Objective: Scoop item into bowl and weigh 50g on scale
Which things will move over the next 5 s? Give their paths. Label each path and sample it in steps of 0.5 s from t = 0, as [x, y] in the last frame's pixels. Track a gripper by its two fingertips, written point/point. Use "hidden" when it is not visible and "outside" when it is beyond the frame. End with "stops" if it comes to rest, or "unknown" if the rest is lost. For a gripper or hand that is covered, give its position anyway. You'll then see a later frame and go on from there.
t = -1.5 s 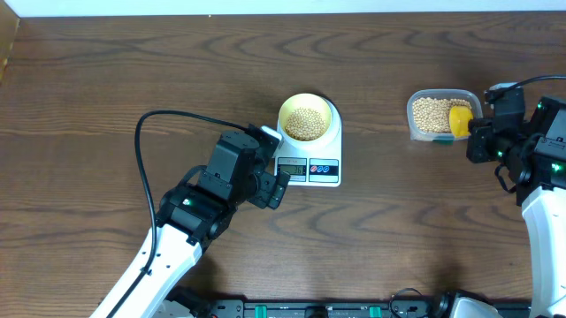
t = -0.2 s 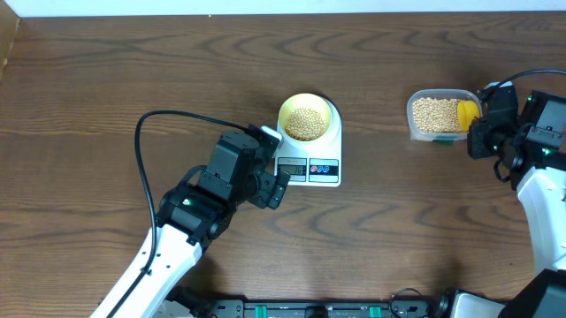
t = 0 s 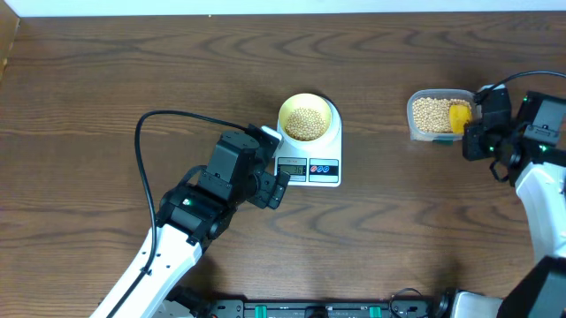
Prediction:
yellow measuring scoop: [469, 124] [461, 124] [453, 124] [453, 124] [455, 124] [459, 120] [466, 111] [465, 108] [455, 105] [424, 92] [391, 93]
robot's right gripper: [466, 128]/[466, 128] [449, 132]/[449, 132] [445, 130]/[445, 130] [443, 130]/[443, 130] [453, 129]/[453, 129] [465, 121]/[465, 121] [473, 114]/[473, 114] [472, 112]/[472, 112] [462, 109]/[462, 109] [432, 94]/[432, 94] [399, 91]/[399, 91]

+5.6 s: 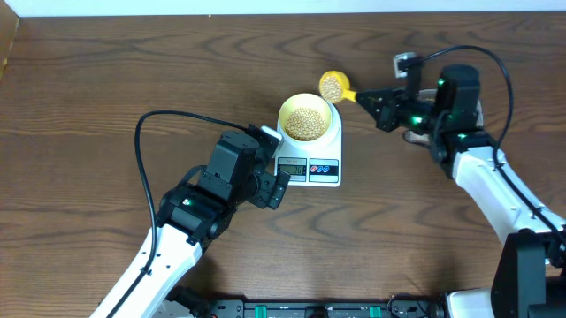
yellow measuring scoop: [351, 94] [334, 100] [330, 101] [330, 101] [330, 100] [330, 101] [328, 102] [334, 98] [362, 92] [403, 86] [427, 92]
robot's right gripper: [356, 96]/[356, 96] [340, 102]/[340, 102] [336, 104]/[336, 104] [336, 104]/[336, 104] [337, 103]/[337, 103] [338, 103]/[338, 103] [337, 104]/[337, 104] [340, 103]/[340, 103] [374, 88]/[374, 88] [415, 88]/[415, 88] [453, 87]/[453, 87]

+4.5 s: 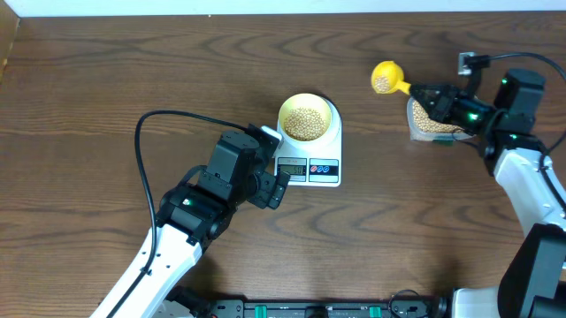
yellow measuring scoop: [403, 86] [427, 92] [451, 98] [469, 105] [471, 110] [474, 112] [475, 113] [475, 114] [474, 115] [470, 119] [469, 122]
robot's right gripper: [415, 88]/[415, 88] [453, 87]/[453, 87] [477, 99]/[477, 99] [475, 109]/[475, 109] [473, 117]/[473, 117] [479, 119]/[479, 119] [480, 117]/[480, 117] [480, 117]/[480, 117] [479, 117]/[479, 117] [462, 111]/[480, 121] [458, 115]/[487, 130]

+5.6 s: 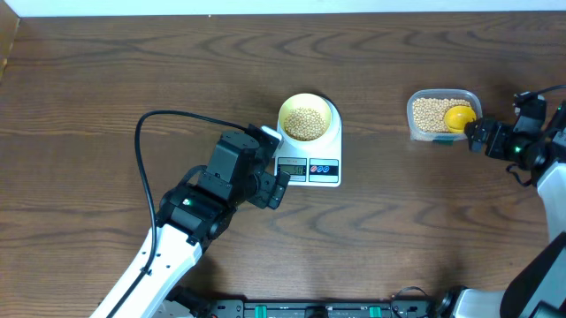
robot's right gripper: [468, 126]/[507, 134] [469, 125]/[512, 124] [457, 135]/[496, 119] stops

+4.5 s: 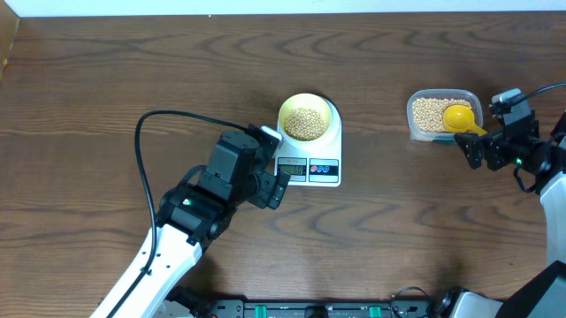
robot's left gripper: [251, 156]/[286, 175] [251, 156]/[286, 175] [251, 156]/[286, 175] [251, 156]/[286, 175] [251, 156]/[286, 175] [251, 156]/[286, 175] [251, 156]/[286, 176] [250, 157]/[286, 176] [238, 169]/[274, 188] [206, 183]/[245, 195] [183, 176]/[224, 183]

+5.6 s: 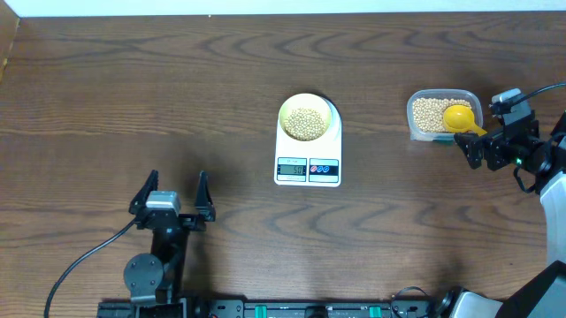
robot's left gripper: [158, 171]/[202, 173] [160, 178]/[202, 178] [153, 181]/[195, 178] stops
robot's right gripper: [457, 136]/[496, 118] [457, 136]/[496, 118] [457, 136]/[496, 118] [457, 136]/[496, 118] [457, 136]/[496, 118] [457, 136]/[497, 118] [472, 131]/[520, 112] [458, 143]/[506, 121] [429, 134]/[475, 106] [415, 163]/[461, 141] [407, 178]/[453, 158]

